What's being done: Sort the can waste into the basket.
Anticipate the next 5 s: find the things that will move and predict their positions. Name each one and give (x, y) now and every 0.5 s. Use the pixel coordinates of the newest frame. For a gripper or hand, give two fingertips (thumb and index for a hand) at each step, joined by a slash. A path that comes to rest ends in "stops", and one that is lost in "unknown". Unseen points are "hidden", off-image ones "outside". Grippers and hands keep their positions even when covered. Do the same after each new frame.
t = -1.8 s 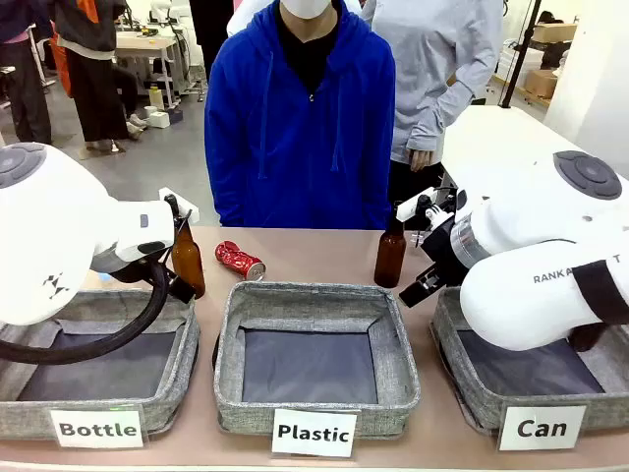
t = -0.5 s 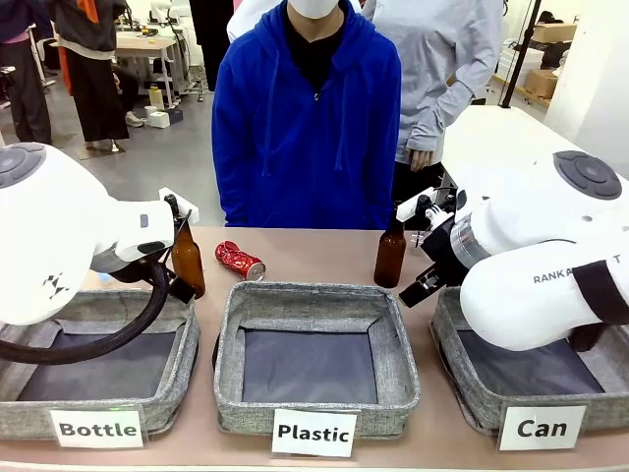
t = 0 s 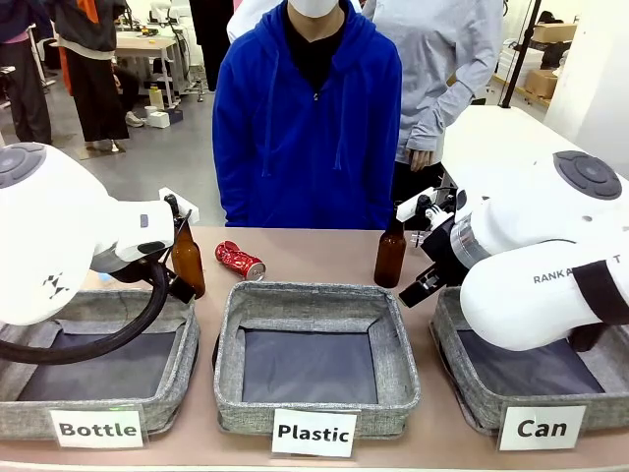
brown glass bottle: (390, 250) (390, 250) (390, 250) (390, 250) (390, 250) (390, 250) (390, 249) (390, 249) (389, 248) (356, 219) (307, 177)
hand on the left: outside outside outside outside outside outside outside outside (271, 218)/(264, 225) (283, 207)/(280, 218) (294, 185)/(293, 204)
hand on the right: outside outside outside outside outside outside outside outside (371, 257)/(402, 261) (343, 221)/(359, 237) (306, 175)/(300, 199)
robot's left gripper: (189, 299)/(154, 276) (196, 302)/(162, 280) (198, 273)/(173, 261) outside outside outside outside outside (114, 220)/(82, 233) (146, 217)/(114, 230) (150, 180)/(118, 200)
robot's right gripper: (434, 275)/(402, 299) (431, 276)/(398, 299) (477, 256)/(452, 265) (627, 265)/outside outside outside stops

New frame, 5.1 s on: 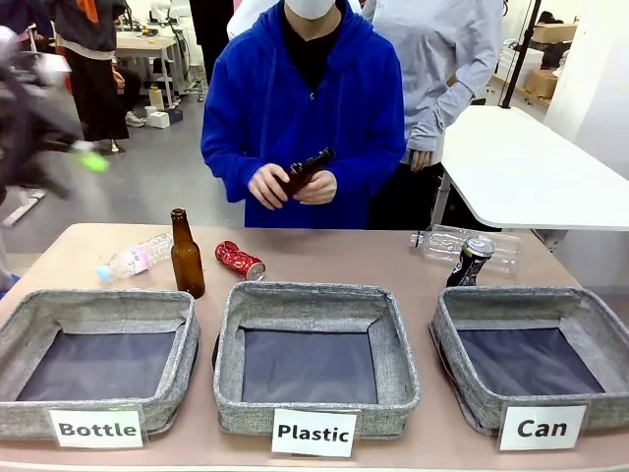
brown glass bottle: (302, 175) (149, 190) (95, 346) (72, 355) (48, 364) (64, 362) (60, 363) stops
large clear plastic bottle: (466, 248) (466, 248) (466, 248) (466, 248) (466, 248) (466, 248) (466, 248) (466, 248) (457, 249) (415, 256) (373, 262)
hand on the left: (288, 180)/(286, 199) (159, 177)/(128, 204) (114, 321)/(67, 345) (196, 253)/(173, 270) (278, 186)/(279, 195) (287, 192)/(289, 202) (290, 195)/(292, 204) (280, 213)/(277, 220) (271, 227)/(265, 234) outside outside
hand on the right: (306, 175)/(297, 194) (314, 197)/(312, 206) (314, 200)/(313, 211) (305, 201)/(303, 214) (296, 203)/(292, 216) (290, 204)/(285, 217) (295, 204)/(292, 217) (382, 218)/(387, 229) (443, 232)/(457, 242) (399, 240)/(424, 257) (356, 249)/(391, 271)
robot's left gripper: (107, 173)/(79, 198) outside outside outside outside (73, 164)/(43, 197) (189, 197)/(148, 213) (205, 188)/(163, 204) (280, 192)/(235, 198) (274, 214)/(234, 214) (271, 199)/(232, 204)

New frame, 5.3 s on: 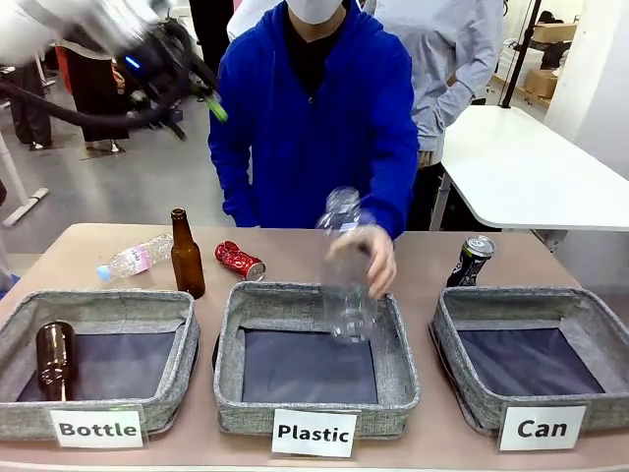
large clear plastic bottle: (348, 266) (316, 329) (304, 372) (303, 377) stops
small water bottle with blue cap: (137, 259) (137, 259) (137, 259) (137, 259) (137, 259) (137, 259) (137, 259) (139, 251) (151, 213) (163, 176) (183, 161)
hand on the left: outside outside outside outside outside outside (248, 224)/(243, 230) (256, 210)/(249, 213) (233, 189)/(215, 179) (209, 167)/(181, 146) (202, 159)/(168, 131)
hand on the right: (329, 254)/(371, 280) (316, 316)/(325, 341) (338, 214)/(345, 225) outside outside outside outside outside outside outside outside
robot's left gripper: (219, 116)/(184, 137) outside outside outside (13, 120)/(14, 173) (118, 84)/(85, 121) (229, 164)/(185, 173) (242, 186)/(200, 191) (137, 66)/(112, 102) outside outside

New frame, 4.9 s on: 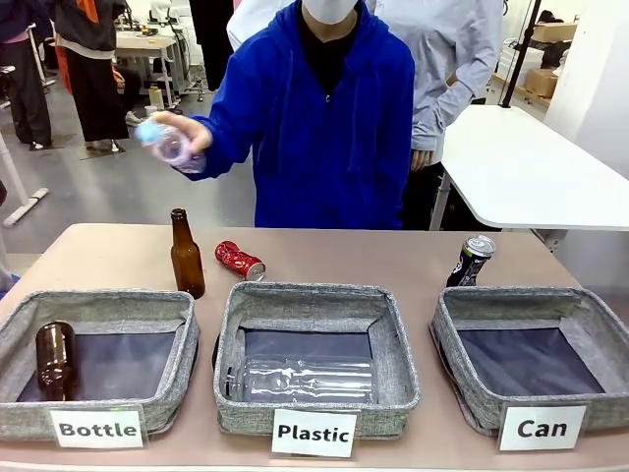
small water bottle with blue cap: (172, 146) (225, 223) (278, 301) (309, 348) stops
brown glass bottle: (187, 258) (187, 258) (187, 258) (187, 258) (187, 258) (187, 258) (187, 258) (187, 258) (174, 243) (162, 228) (150, 233)
hand on the left: (191, 150)/(154, 119) (248, 194)/(221, 178) (306, 237)/(288, 238) (331, 246)/(320, 255) (309, 203)/(301, 210) (286, 160)/(281, 165) (284, 165)/(280, 171) (224, 213)/(199, 221) (206, 217)/(176, 228) (188, 220)/(154, 234) (171, 236)/(133, 254)
robot's left gripper: outside outside outside (51, 112)/(47, 163) (51, 126)/(35, 171) (97, 122)/(67, 159) (168, 138)/(129, 162) (184, 150)/(145, 170) (19, 74)/outside outside outside

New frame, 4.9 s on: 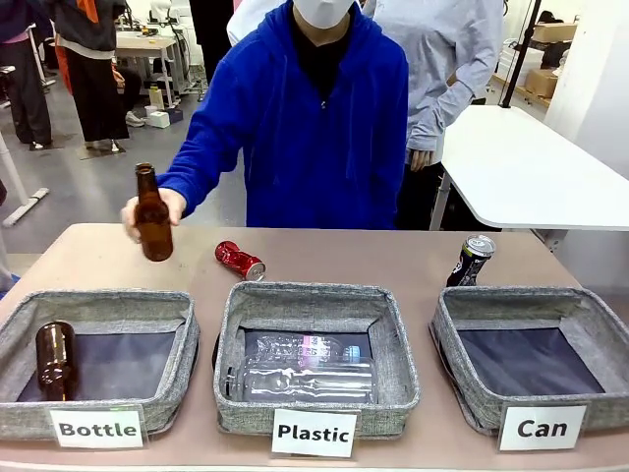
brown glass bottle: (152, 216) (142, 301) (135, 351) stops
hand on the left: (174, 222)/(136, 239) (160, 294)/(121, 316) (173, 287)/(145, 307) (205, 212)/(194, 225) outside outside outside outside outside outside outside
robot's left gripper: outside outside outside outside outside (132, 141)/(99, 173) (219, 188)/(177, 198) (248, 203)/(209, 212) (241, 232)/(200, 241) (252, 236)/(211, 245) (246, 236)/(206, 249)

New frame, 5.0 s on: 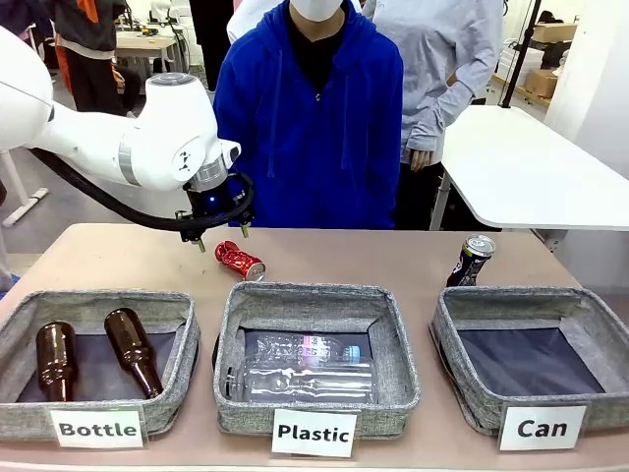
crushed red can: (240, 261) (240, 261) (240, 261) (241, 259) (244, 257) (247, 255) (236, 240) (217, 216) (202, 234) (192, 248) (191, 253)
robot's left gripper: (246, 236)/(206, 249) (251, 239)/(218, 260) (254, 248)/(224, 269) (250, 248)/(224, 270) (243, 259)/(234, 266) (242, 258)/(238, 261) (236, 255)/(234, 256) (217, 219)/(214, 220) (215, 232)/(212, 231) (225, 277)/(224, 274) (218, 266)/(217, 264)

